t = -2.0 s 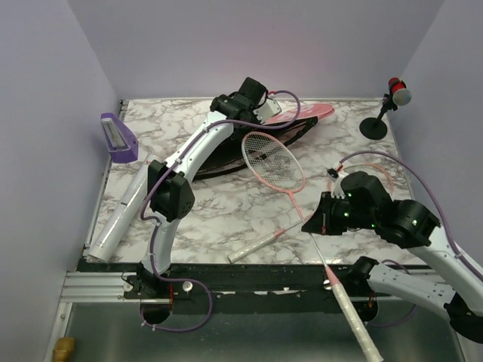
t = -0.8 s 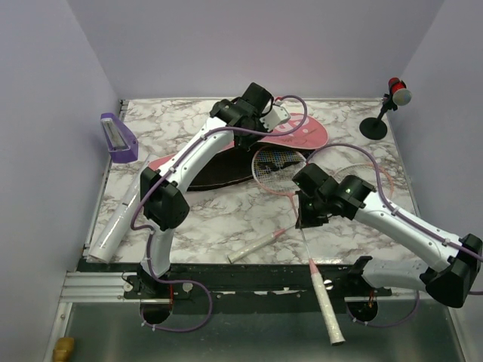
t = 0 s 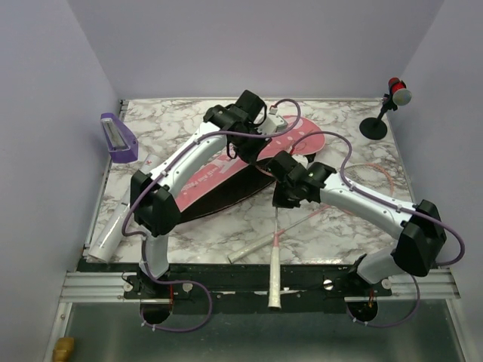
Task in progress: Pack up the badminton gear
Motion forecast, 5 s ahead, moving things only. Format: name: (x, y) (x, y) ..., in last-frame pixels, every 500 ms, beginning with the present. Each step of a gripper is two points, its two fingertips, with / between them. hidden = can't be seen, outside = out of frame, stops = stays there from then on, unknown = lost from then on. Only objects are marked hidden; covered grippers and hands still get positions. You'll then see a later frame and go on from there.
pink badminton racket: (276, 213) (257, 196) (259, 190) (259, 188) (254, 191) (249, 194) (248, 196) (247, 198) (246, 200) (243, 196) (242, 197)
pink and black racket bag: (242, 167) (238, 170) (240, 168) (243, 168) (240, 176) (238, 184) (239, 185) (241, 186) stops
robot's left gripper: (254, 163)/(254, 163) (252, 164)/(252, 164) (249, 165)/(249, 165) (252, 170)/(252, 170) (247, 173)/(247, 173) (244, 172)/(244, 172) (244, 170)/(244, 170) (243, 170)/(243, 170) (234, 164)/(244, 168) (249, 177)/(259, 188) (240, 169)/(250, 181)
robot's right gripper: (277, 203)/(277, 203) (260, 186)/(260, 186) (260, 179)/(260, 179) (267, 167)/(267, 167) (256, 167)/(260, 170) (270, 176)/(277, 182) (262, 174)/(269, 179) (261, 180)/(261, 180) (261, 175)/(261, 175) (257, 170)/(257, 170) (258, 169)/(258, 169)

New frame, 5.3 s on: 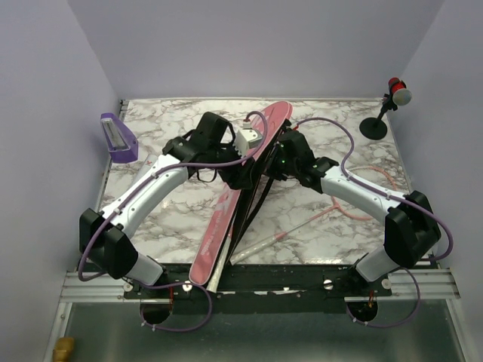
pink badminton racket: (241, 198) (241, 198) (240, 198) (237, 194) (234, 191) (233, 190) (233, 190) (235, 187) (237, 178) (238, 174) (239, 173)
pink badminton racket: (316, 215) (316, 215) (316, 215) (316, 215) (316, 215) (316, 215) (316, 216) (315, 221) (311, 230) (292, 241) (282, 235)
pink and black racket bag: (243, 190) (242, 189) (242, 189) (240, 185) (237, 181) (235, 180) (235, 180) (236, 177) (238, 171) stops
robot's left gripper: (245, 175)/(252, 186) (241, 178)/(251, 191) (242, 181)/(242, 181) (237, 173)/(237, 173) (235, 171)/(235, 171) (234, 170)/(234, 170) (234, 169)/(234, 169) (234, 168)/(234, 168) (240, 159)/(240, 159) (243, 156)/(243, 156) (243, 156)/(243, 156)
robot's right gripper: (258, 170)/(258, 170) (258, 170)/(258, 170) (258, 170)/(258, 170) (260, 169)/(270, 174) (297, 202)/(309, 209) (317, 222)/(326, 228) (314, 217)/(321, 222) (316, 216)/(316, 216) (316, 229)/(316, 229) (290, 235)/(290, 235) (281, 231)/(281, 231)

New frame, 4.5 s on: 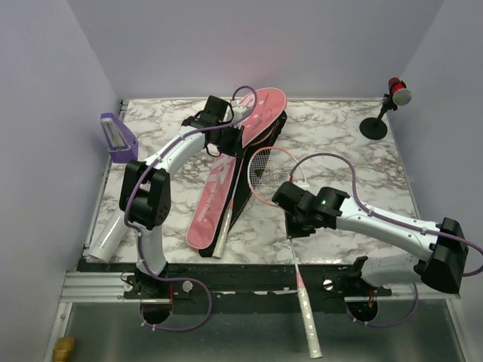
pink badminton racket: (239, 173) (239, 173) (237, 175) (238, 177) (239, 179) (241, 182) (244, 187) (250, 186) (252, 194) (251, 201) (250, 201)
pink badminton racket: (291, 241) (281, 235) (267, 218) (254, 205) (240, 195) (238, 198) (239, 202) (243, 202) (244, 209) (243, 215) (244, 215)
pink and black racket bag: (239, 167) (239, 167) (237, 170) (236, 172) (234, 174) (237, 176) (239, 178) (246, 178) (248, 183) (249, 189) (248, 191)
robot's left gripper: (243, 156)/(243, 156) (243, 156)/(243, 156) (243, 158)/(243, 158) (244, 160)/(244, 160) (243, 162)/(243, 162) (245, 164)/(245, 164) (245, 163)/(245, 163) (245, 164)/(245, 164) (257, 174)/(260, 174) (245, 127)/(251, 130) (242, 163)/(247, 166)
robot's right gripper: (290, 234)/(290, 234) (281, 230)/(281, 230) (262, 216)/(262, 216) (249, 191)/(249, 191) (234, 187)/(237, 188) (247, 186)/(256, 188) (262, 186)/(272, 191) (259, 183)/(259, 183) (261, 183)/(261, 183) (260, 191)/(260, 191) (256, 185)/(256, 185)

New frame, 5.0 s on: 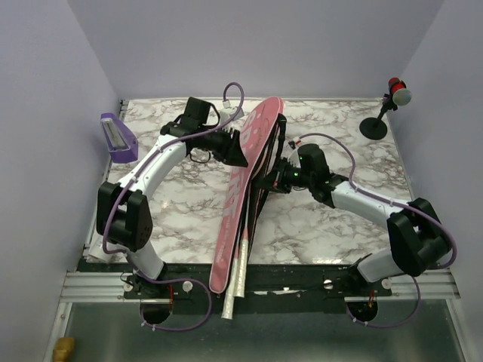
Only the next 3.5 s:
robot's left gripper: (243, 161)/(249, 164) (253, 161)/(260, 165) (247, 165)/(256, 169) (251, 169)/(251, 169) stops
robot's right gripper: (256, 185)/(256, 185) (252, 185)/(252, 185) (241, 182)/(241, 182) (240, 184)/(240, 184) (242, 178)/(249, 181) (265, 157)/(268, 159) (270, 135)/(275, 138) (269, 134)/(277, 139)

